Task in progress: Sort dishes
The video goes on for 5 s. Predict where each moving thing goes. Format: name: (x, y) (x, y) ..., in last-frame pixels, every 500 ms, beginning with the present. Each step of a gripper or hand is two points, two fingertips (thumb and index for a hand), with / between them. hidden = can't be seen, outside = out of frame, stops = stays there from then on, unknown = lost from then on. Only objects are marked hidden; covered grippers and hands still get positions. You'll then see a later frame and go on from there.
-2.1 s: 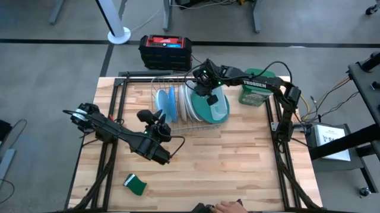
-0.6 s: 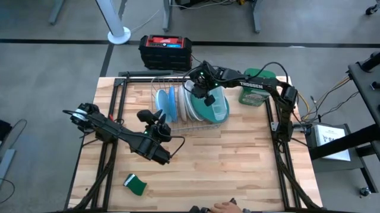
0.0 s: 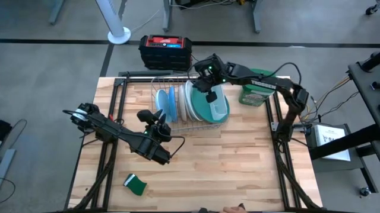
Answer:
human hand: (224, 212)/(223, 209) (213, 211)/(216, 206) (205, 211)/(210, 206) (210, 211)/(214, 206) (215, 212)/(218, 208) outside outside outside outside outside outside
robot's left gripper: (162, 110)/(165, 114) (162, 111)/(165, 114) (161, 110)/(164, 113) (161, 109)/(163, 113) (161, 109)/(164, 113) (161, 109)/(164, 113) (155, 112)/(158, 116) (148, 114)/(151, 118) (148, 116)/(151, 120) stops
robot's right gripper: (193, 87)/(193, 86) (195, 94)/(194, 90) (192, 98)/(189, 91) (190, 96)/(190, 95) (192, 95)/(192, 95) (198, 90)/(198, 90) (203, 110)/(202, 107) (200, 115)/(202, 109) (199, 118)/(201, 112) (200, 114)/(200, 114) (199, 110)/(199, 110)

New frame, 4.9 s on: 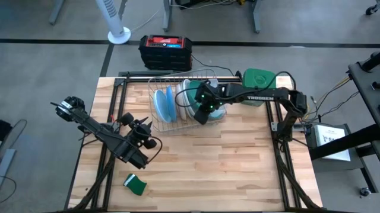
teal plate: (204, 100) (203, 98) (202, 95) (203, 94) (204, 93) (208, 90) (211, 90) (210, 93) stops
robot's left gripper: (148, 118)/(152, 122) (149, 121)/(152, 125) (149, 123)/(152, 127) (149, 123)/(152, 127) (149, 123)/(152, 127) (150, 123)/(153, 126) (151, 122)/(154, 126) (151, 122)/(154, 126) (151, 122)/(154, 126) (157, 118)/(161, 121) (160, 109)/(164, 112)
robot's right gripper: (199, 111)/(199, 111) (202, 105)/(202, 105) (202, 101)/(202, 101) (193, 103)/(193, 103) (207, 101)/(207, 101) (210, 104)/(211, 103) (212, 106)/(217, 103) (214, 114)/(220, 109) (219, 116)/(223, 110) (213, 114)/(214, 110) (202, 117)/(202, 117)

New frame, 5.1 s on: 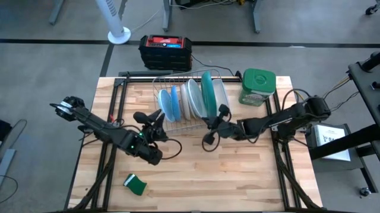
teal plate: (209, 95) (208, 94) (201, 96) (201, 97) (201, 97) (202, 97) (203, 96) (205, 96) (209, 95) (215, 95) (218, 95)
white plate: (197, 99) (197, 99) (197, 99) (197, 99) (197, 99) (197, 98) (197, 98) (199, 98) (203, 97) (207, 97) (209, 97)
robot's left gripper: (161, 110)/(164, 113) (170, 126)/(170, 131) (170, 122)/(171, 126) (169, 122)/(170, 126) (161, 119)/(162, 124) (157, 117)/(159, 122) stops
robot's right gripper: (202, 118)/(202, 118) (198, 114)/(198, 114) (202, 93)/(204, 87) (192, 87)/(193, 80) (188, 82)/(188, 78) (187, 87)/(187, 86) (189, 88)/(189, 88) (195, 87)/(195, 87) (201, 85)/(201, 85) (209, 85)/(209, 85) (209, 85)/(209, 85)

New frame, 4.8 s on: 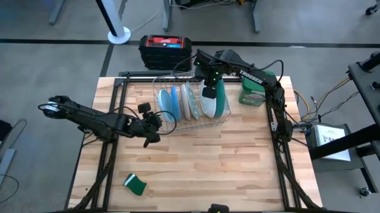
robot's left gripper: (160, 116)/(161, 121) (160, 116)/(161, 121) (160, 116)/(161, 121) (163, 117)/(164, 121) (170, 119)/(171, 124) (179, 123)/(179, 127) (173, 119)/(173, 124) stops
robot's right gripper: (208, 85)/(208, 85) (211, 84)/(211, 84) (211, 81)/(211, 81) (215, 73)/(215, 73) (224, 87)/(224, 87) (225, 85)/(225, 85) (219, 88)/(221, 87) (211, 97)/(218, 93) (214, 97)/(222, 92) stops

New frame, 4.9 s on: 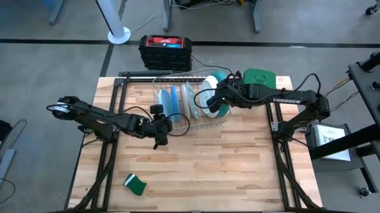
white plate: (209, 97) (210, 97) (208, 96) (200, 97) (196, 98) (195, 98) (195, 98) (195, 98) (196, 97) stops
robot's right gripper: (213, 97)/(221, 92) (213, 97)/(222, 92) (208, 98)/(215, 92) (202, 102)/(209, 96) (202, 102)/(209, 95) (196, 106)/(203, 99) (193, 108)/(199, 102) (194, 107)/(196, 104) (196, 103)/(196, 103) (197, 98)/(197, 98) (198, 97)/(198, 97)

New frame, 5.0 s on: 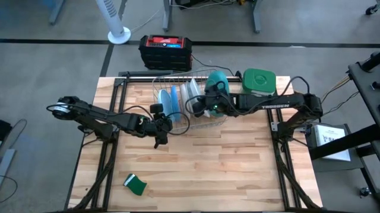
robot's left gripper: (170, 118)/(170, 122) (170, 118)/(171, 122) (170, 118)/(171, 122) (170, 118)/(171, 122) (170, 118)/(171, 122) (171, 119)/(171, 123) (172, 122)/(173, 127) (165, 123)/(166, 128) (166, 125)/(167, 130) (163, 126)/(165, 130) (162, 126)/(163, 131)
robot's right gripper: (198, 97)/(198, 97) (207, 93)/(207, 93) (204, 95)/(204, 95) (202, 96)/(203, 96) (201, 97)/(204, 96) (200, 105)/(203, 100) (220, 98)/(222, 95) (232, 105)/(232, 105) (235, 109)/(235, 109) (222, 123)/(222, 123) (226, 113)/(226, 113)

